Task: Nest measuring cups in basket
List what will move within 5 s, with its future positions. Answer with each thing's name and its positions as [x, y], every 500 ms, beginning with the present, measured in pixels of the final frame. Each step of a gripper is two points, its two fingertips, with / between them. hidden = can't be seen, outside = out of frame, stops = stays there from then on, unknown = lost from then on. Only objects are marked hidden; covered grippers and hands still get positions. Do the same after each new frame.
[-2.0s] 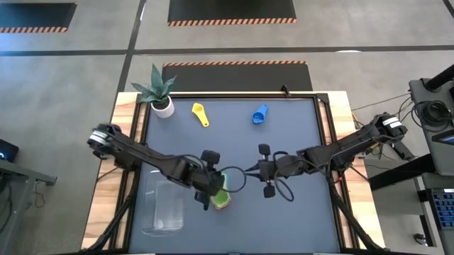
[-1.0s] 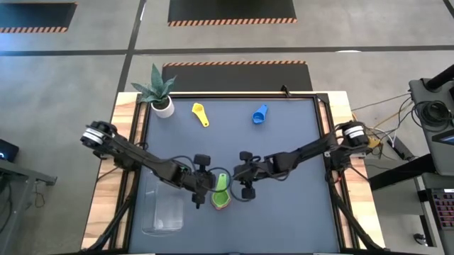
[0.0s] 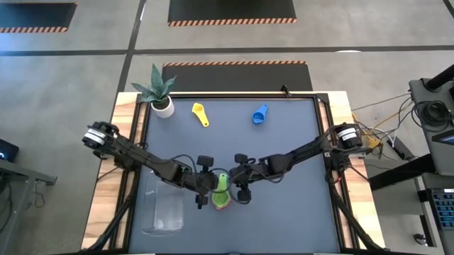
blue measuring cup: [260, 115] [260, 115] [260, 115] [260, 115] hidden hidden hidden hidden hidden hidden [222, 179]
robot's left gripper: [218, 181]/[218, 181] [218, 180]/[218, 180] [215, 178]/[215, 178] [212, 166]/[212, 166] [196, 148]/[196, 148] stops
robot's right gripper: [228, 181]/[228, 180] [229, 181]/[229, 180] [234, 176]/[233, 175] [242, 150]/[242, 149] [255, 127]/[255, 127] [255, 117]/[257, 115] [250, 120]/[255, 115] [252, 121]/[254, 118] [252, 121]/[253, 120] [237, 144]/[238, 143] [224, 183]/[225, 182]

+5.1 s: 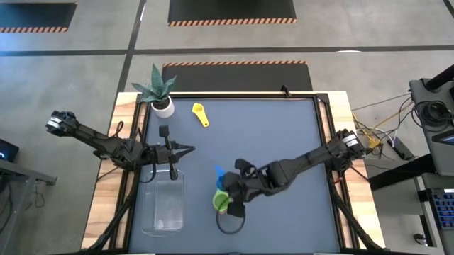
blue measuring cup: [222, 179] [220, 188] [221, 189] [222, 190] [223, 191] [221, 193] [221, 193] hidden [222, 195] stops
robot's left gripper: [195, 147]/[195, 147] [194, 147]/[194, 147] [194, 147]/[194, 147] [194, 147]/[194, 147] [194, 147]/[194, 147] [194, 147]/[194, 147] [194, 147]/[194, 147] [194, 151]/[194, 151] [190, 150]/[190, 150] [184, 151]/[184, 151] [184, 151]/[184, 151]
robot's right gripper: [223, 189]/[224, 188] [221, 199]/[221, 198] [224, 196]/[225, 195] [225, 202]/[225, 201] [224, 203]/[224, 202] [221, 207]/[222, 204] [223, 206]/[223, 203] [218, 187]/[217, 185] [215, 158]/[215, 155] [197, 128]/[197, 125] [202, 109]/[202, 107]

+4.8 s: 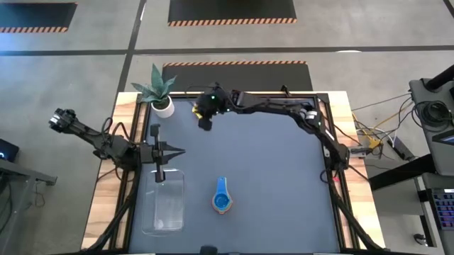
yellow measuring cup: [200, 113] [200, 113] [200, 113] [200, 113] [200, 113] [200, 113] [200, 113] [200, 114] [198, 115] [198, 116] [203, 122]
robot's left gripper: [184, 151]/[184, 151] [186, 150]/[186, 150] [194, 126]/[194, 126] [202, 117]/[202, 117] [205, 110]/[205, 110] [200, 109]/[200, 110] [198, 108]/[204, 112] [199, 109]/[205, 112] [200, 110]/[204, 113] [203, 113]/[204, 113] [210, 111]/[210, 111]
robot's right gripper: [195, 111]/[196, 109] [207, 115]/[208, 113] [217, 109]/[217, 109] [236, 118]/[236, 118] [247, 120]/[247, 120] [247, 125]/[247, 125] stops

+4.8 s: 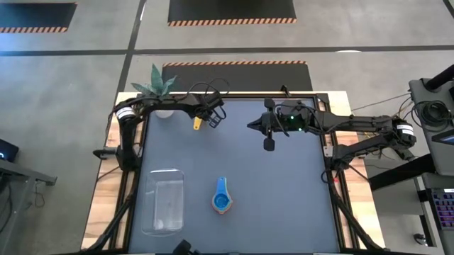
yellow measuring cup: [199, 116] [209, 131] [216, 150] [218, 174] [217, 188] [217, 197] [220, 198] stops
robot's left gripper: [206, 113]/[206, 113] [218, 120]/[218, 120] [213, 167]/[213, 167] [217, 189]/[216, 189] [214, 201]/[213, 201] [213, 204]/[213, 204] [217, 204]/[216, 203] stops
robot's right gripper: [247, 125]/[247, 125] [254, 124]/[254, 124] [256, 124]/[256, 124] [255, 125]/[255, 124] [254, 125]/[254, 125] stops

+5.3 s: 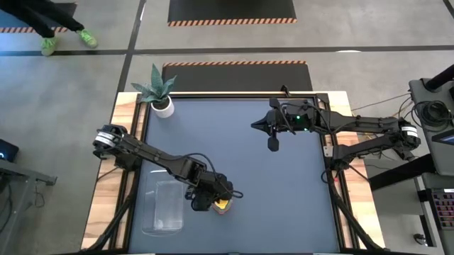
robot's left gripper: [219, 203]/[215, 203] [220, 192]/[218, 192] [211, 186]/[211, 186] [212, 188]/[212, 188] [212, 188]/[212, 188] [216, 185]/[216, 185] [218, 187]/[218, 187] [218, 185]/[218, 185] [215, 189]/[215, 189] stops
robot's right gripper: [251, 125]/[251, 125] [251, 127]/[251, 127] [249, 145]/[249, 145] [242, 163]/[242, 163] [240, 164]/[240, 164] [239, 165]/[239, 165] [238, 169]/[238, 169] [241, 170]/[241, 170] [241, 172]/[241, 172] stops

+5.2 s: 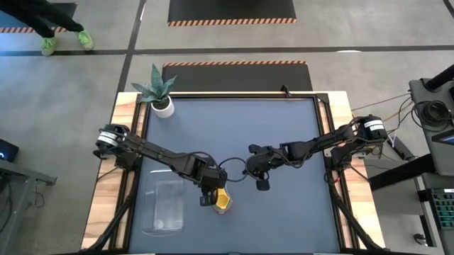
yellow measuring cup: [221, 194] [221, 194] [221, 192] [220, 183] stops
robot's left gripper: [214, 187]/[214, 187] [216, 185]/[216, 185] [215, 185]/[215, 185] [216, 187]/[216, 187] [214, 187]/[214, 187] [209, 179]/[209, 179] [213, 186]/[213, 186] [218, 191]/[218, 197] [219, 189]/[220, 196] [219, 191]/[220, 196] [219, 193]/[219, 193]

